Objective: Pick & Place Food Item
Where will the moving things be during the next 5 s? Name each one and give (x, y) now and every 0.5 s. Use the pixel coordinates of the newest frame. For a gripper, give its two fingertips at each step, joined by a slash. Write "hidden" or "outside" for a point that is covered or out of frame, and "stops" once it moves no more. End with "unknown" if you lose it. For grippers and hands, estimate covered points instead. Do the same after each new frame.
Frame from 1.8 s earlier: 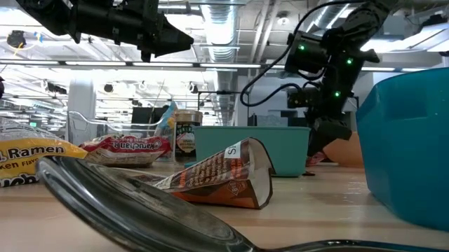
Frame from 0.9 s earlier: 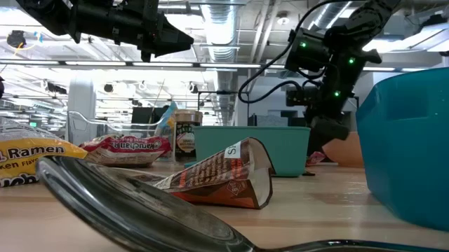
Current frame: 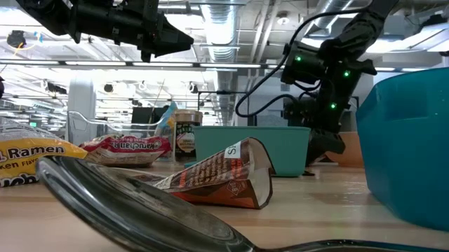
metal utensil: (291, 171) (291, 171) (291, 171) (291, 171) (291, 171) (291, 171) (291, 171) (291, 171) hidden (307, 170) (307, 170)
robot's right gripper: (305, 163)/(305, 159) (305, 161)/(305, 160) (305, 158)/(305, 158) (304, 157)/(304, 157) (296, 135)/(296, 135) (292, 102)/(292, 102) (289, 123)/(289, 123) (277, 139)/(280, 135) (283, 160)/(288, 153) (287, 159)/(289, 154) (290, 155)/(290, 154)

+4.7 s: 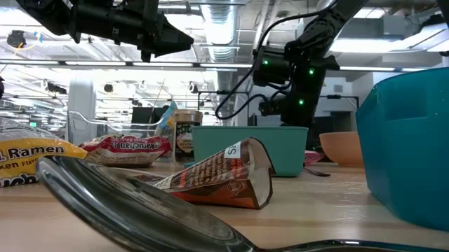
pink and green ramen packet: (291, 156) (291, 155) (288, 145) (278, 122) (264, 100) (255, 86) (249, 75) (248, 74) (247, 73) (248, 74) (245, 77)
robot's left gripper: (191, 47)/(193, 42) (191, 47)/(193, 42) (191, 47)/(193, 42) (191, 47)/(193, 42) (192, 44)/(194, 39) (200, 45)/(201, 40) (209, 46)/(208, 42) (211, 47)/(210, 41) (226, 54)/(225, 47) (227, 50)/(226, 44) (227, 47)/(227, 46)
robot's right gripper: (289, 157)/(291, 154) (291, 154)/(291, 154) (285, 125)/(285, 125) (282, 87)/(282, 87) (271, 69)/(271, 69) (265, 57)/(265, 57) (262, 47)/(262, 47) (260, 44)/(260, 44) (260, 43)/(260, 43) (260, 44)/(260, 44) (262, 46)/(262, 46)

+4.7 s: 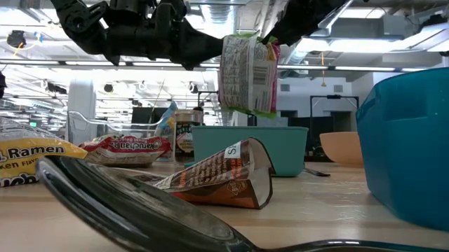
pink and green ramen packet: (248, 75) (242, 78) (236, 81) (229, 85) (225, 75) (211, 64) (183, 62) (166, 75) (160, 92) (154, 103) (149, 113)
robot's left gripper: (227, 49)/(226, 45) (227, 47)/(227, 47) (227, 47)/(227, 47) (227, 47)/(227, 47) (225, 45)/(225, 45) (206, 27)/(206, 27) (181, 35)/(181, 35) (169, 48)/(169, 48) (162, 65)/(162, 65) (152, 78)/(152, 78) (149, 87)/(149, 87)
robot's right gripper: (262, 46)/(262, 46) (262, 46)/(262, 46) (262, 48)/(262, 48) (267, 54)/(265, 58) (274, 47)/(274, 51) (278, 58)/(280, 59) (285, 76)/(289, 76) stops

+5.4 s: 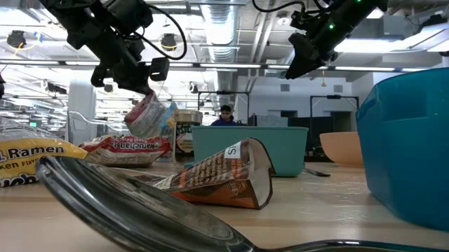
pink and green ramen packet: (146, 118) (147, 121) (148, 122) (148, 123) (147, 126) (146, 130) stops
robot's left gripper: (149, 93)/(149, 93) (150, 95)/(150, 95) (153, 97)/(153, 97) (152, 98)/(154, 97) (151, 96)/(158, 95) (150, 97)/(157, 96) (165, 90)/(168, 89) (185, 78)/(185, 78) (192, 74)/(192, 74) (189, 80)/(190, 78) (188, 81)/(192, 76)

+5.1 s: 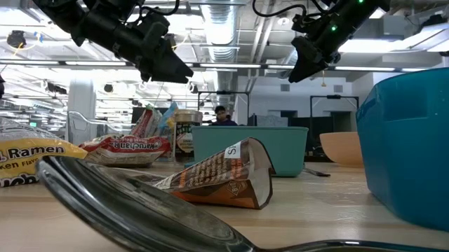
robot's left gripper: (188, 81)/(193, 76) (186, 82)/(191, 75) (173, 87)/(181, 82) (163, 102)/(172, 97) (165, 128)/(174, 129) (168, 137)/(178, 137) (168, 138)/(179, 138) (166, 140)/(183, 140) (174, 147)/(190, 150) (181, 146)/(196, 150) (184, 143)/(200, 145)

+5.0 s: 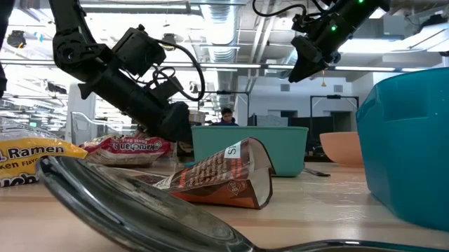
robot's left gripper: (184, 143)/(200, 145) (186, 148)/(202, 150) (192, 146)/(207, 146) (194, 145)/(206, 147) (195, 144)/(208, 145) (196, 144)/(209, 144) (196, 144)/(209, 144) (197, 150)/(210, 151) stops

